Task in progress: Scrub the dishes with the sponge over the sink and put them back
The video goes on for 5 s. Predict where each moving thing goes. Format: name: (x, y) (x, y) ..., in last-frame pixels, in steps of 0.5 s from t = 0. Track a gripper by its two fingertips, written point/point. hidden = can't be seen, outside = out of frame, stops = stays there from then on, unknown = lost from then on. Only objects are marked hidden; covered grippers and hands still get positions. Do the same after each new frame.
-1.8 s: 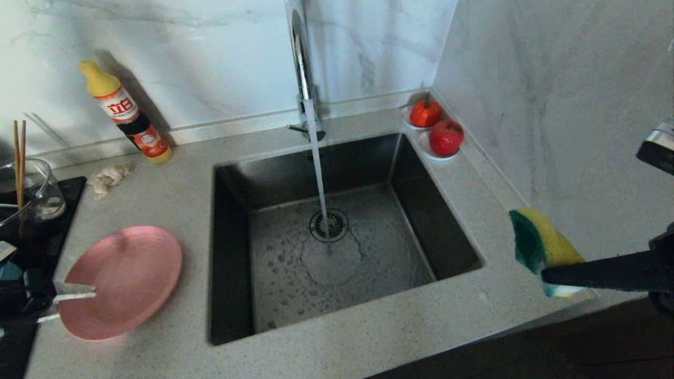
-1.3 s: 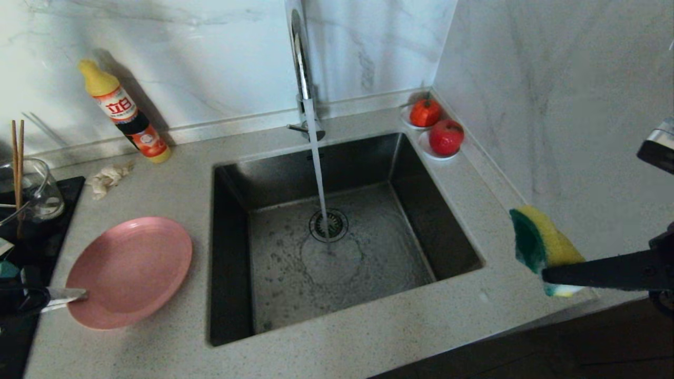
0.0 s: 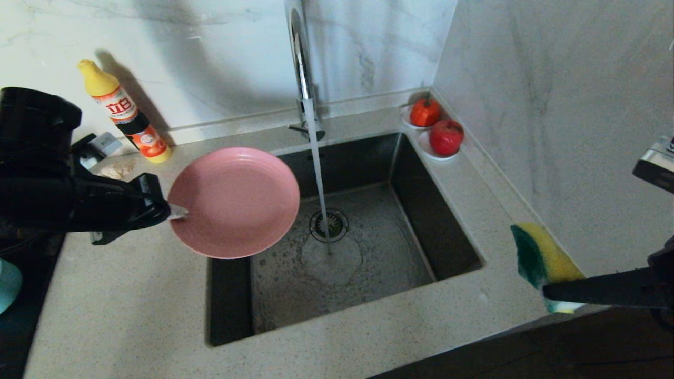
pink plate: (234, 202) (276, 200) (294, 208) (306, 218) (301, 220) (270, 208) (233, 160) (199, 109) (190, 110) (211, 171) (233, 232)
yellow and green sponge: (548, 267) (545, 270) (542, 271) (538, 271) (535, 274) (533, 278) (532, 283) (529, 284) (534, 291) (554, 311) (574, 332)
robot's left gripper: (183, 214)/(184, 213) (231, 207)/(232, 206) (254, 207)/(255, 207) (271, 219)/(272, 218) (263, 226)/(265, 226) (222, 207)/(224, 207) (181, 158)/(183, 158) (110, 84)/(113, 84) (122, 101)/(124, 102) (141, 166)/(143, 167) (152, 209)/(153, 210)
robot's right gripper: (533, 272)/(533, 272) (531, 275)/(531, 275) (522, 273)/(523, 273) (522, 275)/(522, 275) (519, 276)/(520, 276) (518, 284)/(518, 284) (517, 289)/(518, 289) (513, 290)/(514, 290) (511, 289)/(512, 289) (545, 309)/(544, 308) outside

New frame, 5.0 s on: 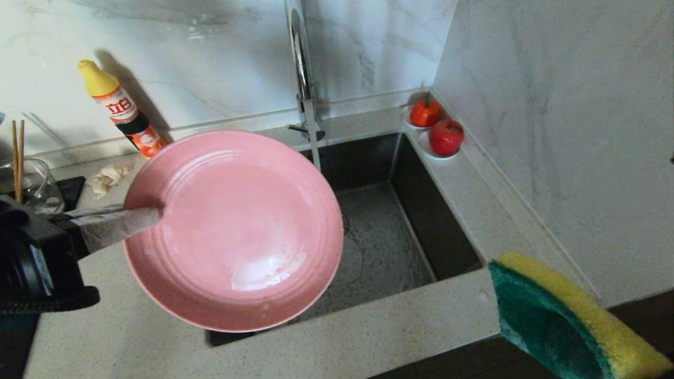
pink plate: (233, 232) (257, 219) (284, 214) (282, 208) (284, 203) (287, 206) (285, 208) (288, 219) (289, 225) stops
yellow and green sponge: (574, 332) (498, 339) (379, 320) (292, 312) (260, 320) (263, 312) (282, 287) (292, 257) (283, 251) (261, 271) (248, 282)
robot's left gripper: (152, 209)/(153, 210) (179, 200)/(180, 201) (211, 198)/(212, 199) (207, 192)/(209, 192) (213, 187)/(215, 188) (217, 192)/(219, 192) (211, 192)/(213, 193) (213, 202)/(215, 202) (217, 207)/(219, 207) stops
robot's right gripper: outside outside outside (244, 328)/(246, 327) (209, 338)/(211, 337) (214, 328)/(216, 327) (240, 296)/(242, 296) (254, 262)/(256, 262) (241, 258)/(243, 257) (211, 282)/(213, 281) (195, 305)/(198, 304)

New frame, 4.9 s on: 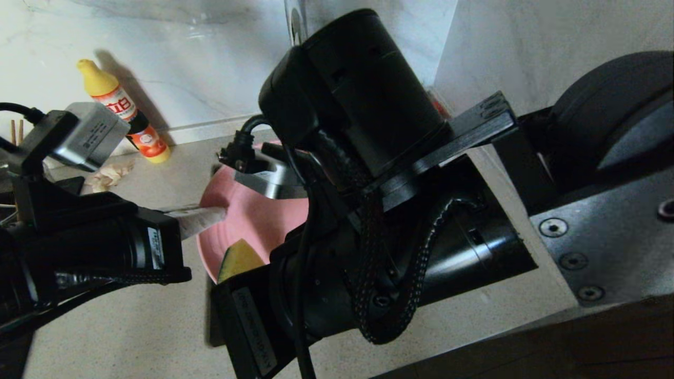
pink plate: (288, 228) (285, 225) (283, 222) (281, 222) (282, 218) (282, 210) (282, 205) (283, 222) (282, 236) (282, 228) (278, 213)
yellow and green sponge: (245, 284) (264, 264) (282, 243) (301, 220) (323, 210) (316, 231) (298, 258) (272, 240) (286, 212) (325, 213) (358, 236)
robot's left gripper: (217, 210)/(219, 210) (211, 207)/(213, 208) (208, 206)/(210, 207) (206, 207)/(207, 208) (206, 203)/(207, 204) (205, 190)/(206, 190) (206, 191)/(208, 191) (209, 205)/(210, 205) (209, 217)/(210, 218) (208, 210)/(209, 211) (203, 197)/(204, 198)
robot's right gripper: (192, 307)/(194, 306) (229, 277)/(231, 276) (263, 237)/(265, 237) (287, 206)/(289, 206) (313, 192)/(314, 192) (312, 218)/(314, 218) (267, 257)/(269, 257) (240, 232)/(242, 231) (271, 194)/(272, 194) (309, 206)/(310, 206) (340, 247)/(341, 247)

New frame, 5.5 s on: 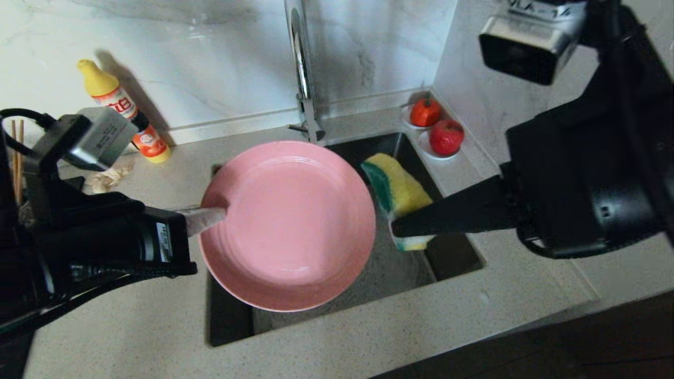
pink plate: (288, 226) (298, 222) (308, 217) (315, 208) (321, 197) (328, 189) (325, 215) (308, 231) (264, 210) (221, 154) (179, 78)
yellow and green sponge: (400, 201) (450, 202) (500, 202) (522, 209) (525, 220) (528, 227) (526, 232) (526, 236) (530, 245) (530, 253) (527, 252)
robot's left gripper: (217, 210)/(219, 211) (238, 234)/(240, 234) (256, 223)/(258, 222) (271, 208)/(272, 208) (281, 197)/(282, 197) (290, 201)/(291, 200) (292, 223)/(293, 222) (263, 234)/(264, 233) (221, 212)/(223, 212) (169, 153)/(171, 154) (104, 77)/(107, 78)
robot's right gripper: (374, 200)/(375, 200) (452, 174)/(453, 175) (499, 196)/(499, 196) (517, 220)/(517, 221) (518, 228)/(518, 228) (518, 232)/(518, 232) (516, 236)/(516, 236) (515, 245)/(516, 245) (522, 254)/(522, 253) (518, 263)/(518, 263) (514, 261)/(515, 261)

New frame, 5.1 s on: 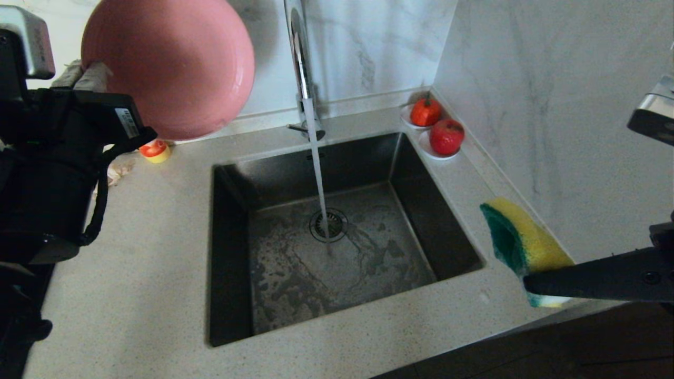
pink plate: (167, 58) (188, 122) (173, 171) (140, 213) (114, 246) (109, 252) stops
yellow and green sponge: (527, 252) (528, 254) (523, 256) (515, 257) (509, 258) (507, 258) (509, 259) (510, 262) (513, 260) stops
robot's left gripper: (93, 65)/(96, 65) (129, 123)/(131, 123) (101, 163)/(103, 163) (52, 247)/(54, 246) (52, 264)/(53, 263) (58, 280)/(59, 279) (29, 282)/(66, 259) (32, 227)/(70, 197) (157, 210)/(158, 210) (250, 206)/(250, 205) (274, 199)/(274, 199)
robot's right gripper: (514, 260)/(514, 260) (516, 261)/(516, 261) (509, 265)/(510, 264) (500, 264)/(501, 264) (493, 265)/(493, 265) (490, 265)/(491, 265) (494, 265)/(494, 265) (493, 272)/(494, 272) (497, 263)/(498, 263) (502, 261)/(503, 261) (496, 261)/(497, 261)

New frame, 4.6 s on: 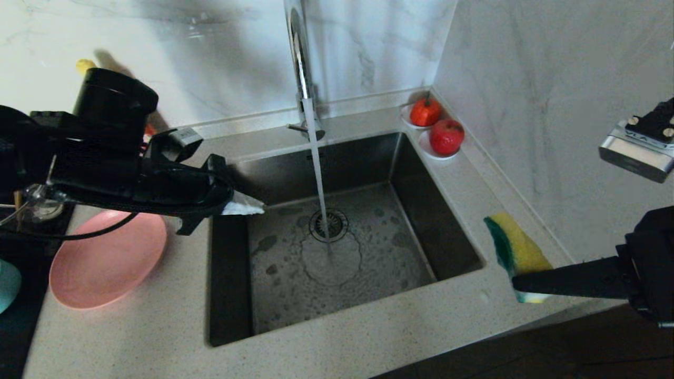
yellow and green sponge: (518, 257) (513, 256) (517, 257) (519, 261) (519, 265) (518, 269) (518, 273) (515, 274) (516, 278) (516, 283) (516, 284)
robot's left gripper: (258, 206)/(259, 205) (275, 194)/(276, 194) (284, 174)/(284, 174) (284, 157)/(285, 157) (287, 151)/(287, 151) (287, 140)/(288, 140) (290, 137)/(290, 137) (291, 132)/(291, 132) (289, 128)/(289, 128) (288, 124)/(288, 124) (280, 121)/(280, 121)
robot's right gripper: (502, 262)/(503, 262) (497, 261)/(497, 261) (500, 262)/(501, 262) (502, 265)/(502, 265) (505, 265)/(505, 265) (503, 275)/(504, 275) (499, 277)/(500, 277) (498, 279)/(498, 279) (498, 286)/(499, 286) stops

